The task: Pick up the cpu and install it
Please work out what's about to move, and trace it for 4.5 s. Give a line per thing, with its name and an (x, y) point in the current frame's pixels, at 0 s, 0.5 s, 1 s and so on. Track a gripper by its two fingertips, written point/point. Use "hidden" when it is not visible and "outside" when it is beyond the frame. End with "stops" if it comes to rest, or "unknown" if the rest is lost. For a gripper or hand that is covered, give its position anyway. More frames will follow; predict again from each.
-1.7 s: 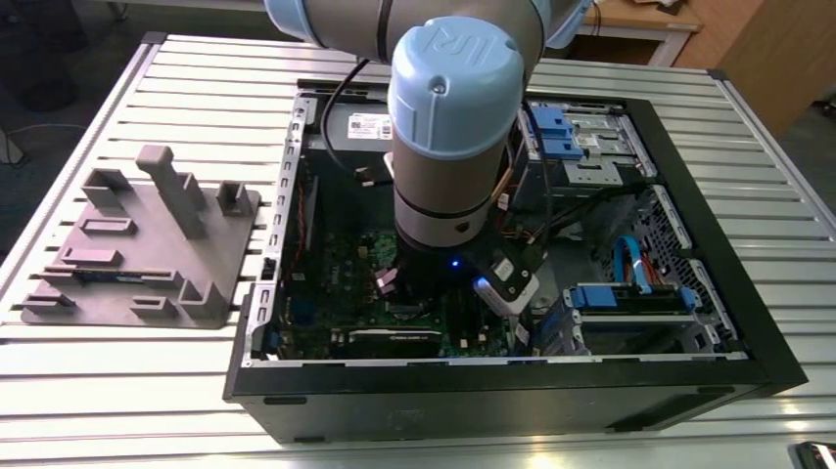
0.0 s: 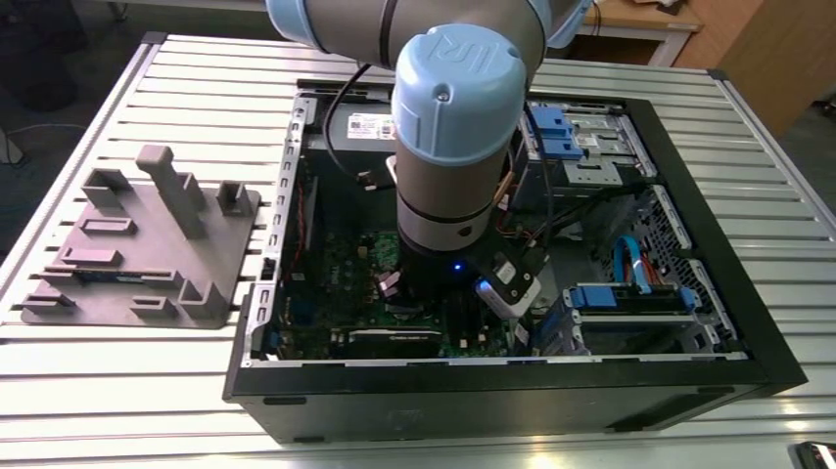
gripper: (437, 313)/(437, 313) (438, 312)/(437, 312) (438, 308)/(438, 308) (439, 304)/(439, 304) (440, 303)/(439, 303) (436, 303)/(436, 303) (425, 303)/(425, 303) (422, 301)/(422, 301) (423, 296)/(422, 296) (423, 291)/(423, 292)

